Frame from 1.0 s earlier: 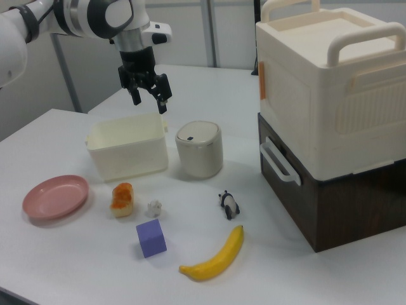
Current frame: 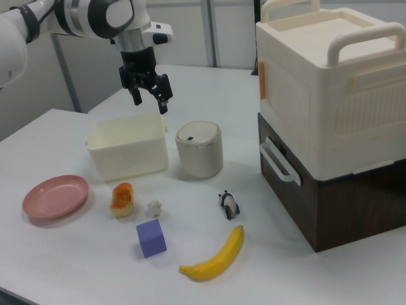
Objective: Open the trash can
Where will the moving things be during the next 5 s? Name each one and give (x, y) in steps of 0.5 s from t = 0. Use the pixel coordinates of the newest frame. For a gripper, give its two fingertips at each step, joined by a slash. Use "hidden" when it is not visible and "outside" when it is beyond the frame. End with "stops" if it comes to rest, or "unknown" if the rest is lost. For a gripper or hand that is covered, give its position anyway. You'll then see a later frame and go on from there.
gripper: (164, 112)/(140, 105) (165, 112)/(142, 105) (165, 112)/(141, 105) (164, 112)/(140, 105) (164, 113)/(141, 107) (161, 115)/(159, 114) (176, 117)/(175, 117) (189, 123)/(189, 123) (192, 136)/(192, 136) (195, 138)/(195, 138) (197, 137)/(196, 137)

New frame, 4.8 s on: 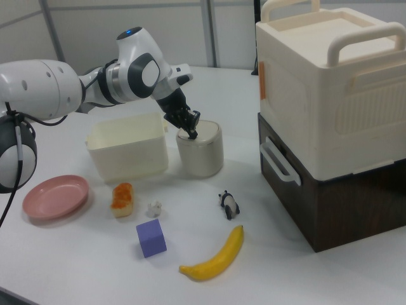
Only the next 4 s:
small cream trash can: (200, 149) (200, 149) (200, 149) (200, 146) (200, 142) stops
gripper: (196, 137)/(195, 137) (197, 137)/(197, 137) (197, 134)/(197, 134) (186, 112)/(186, 112) (169, 121)/(169, 121) (155, 116)/(154, 115) (163, 115)/(144, 110) (166, 105)/(139, 98) (165, 103)/(138, 96)

